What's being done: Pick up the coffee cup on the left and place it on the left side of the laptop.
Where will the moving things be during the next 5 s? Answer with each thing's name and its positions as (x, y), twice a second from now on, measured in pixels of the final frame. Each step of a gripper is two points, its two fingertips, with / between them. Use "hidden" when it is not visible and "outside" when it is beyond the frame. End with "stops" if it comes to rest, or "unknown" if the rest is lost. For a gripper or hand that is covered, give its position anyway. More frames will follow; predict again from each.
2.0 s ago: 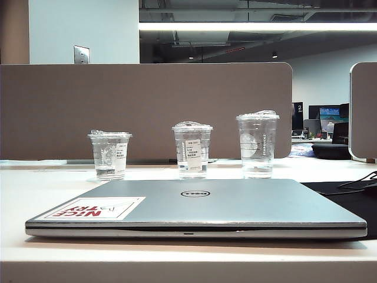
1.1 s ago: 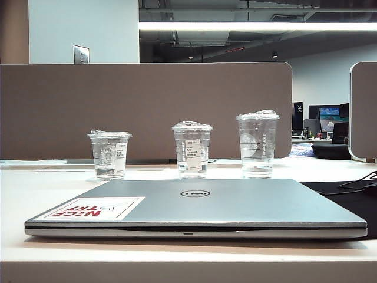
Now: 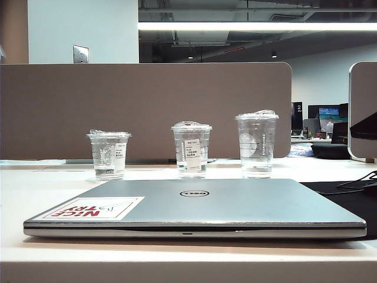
small clear plastic coffee cup: (110, 155) (110, 155) (110, 155) (110, 155) (110, 155) (110, 155) (110, 155) (110, 155) (111, 155) (107, 154) (90, 147)
robot's left gripper: outside/(1, 50) (27, 138)/(59, 135) (53, 162)/(80, 160) (88, 171)/(110, 177) (96, 172)/(118, 177) (92, 167)/(116, 172) (93, 165)/(118, 171) (104, 166)/(125, 171) (105, 167)/(126, 172) (108, 168)/(124, 171) (93, 160)/(110, 161)

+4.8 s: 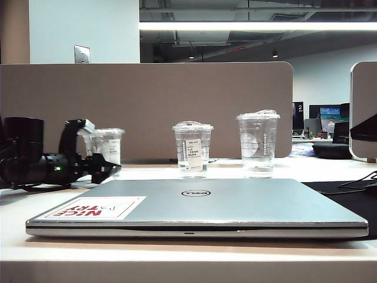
small clear plastic coffee cup: (104, 153) (75, 142) (55, 138) (46, 148) (46, 163) (45, 165) (50, 166) stops
robot's left gripper: (102, 164)/(119, 166) (75, 155)/(93, 156) (54, 143)/(74, 146) (41, 185)/(63, 189) (39, 184)/(64, 190) (38, 187)/(64, 193) (35, 196)/(68, 202) (7, 210)/(43, 217) (15, 165)/(17, 165) (9, 66)/(11, 66) (5, 56)/(8, 55)

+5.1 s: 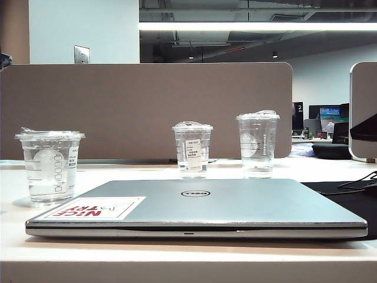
robot's left gripper: (6, 58)/(8, 58) outside outside outside outside outside stops
robot's right gripper: (357, 133)/(357, 133) (357, 133)/(357, 133) (357, 133)/(357, 133) (357, 133)/(357, 133) (357, 133)/(357, 133) (357, 133)/(357, 133) (357, 133)/(357, 133) (357, 133)/(357, 133) outside outside outside

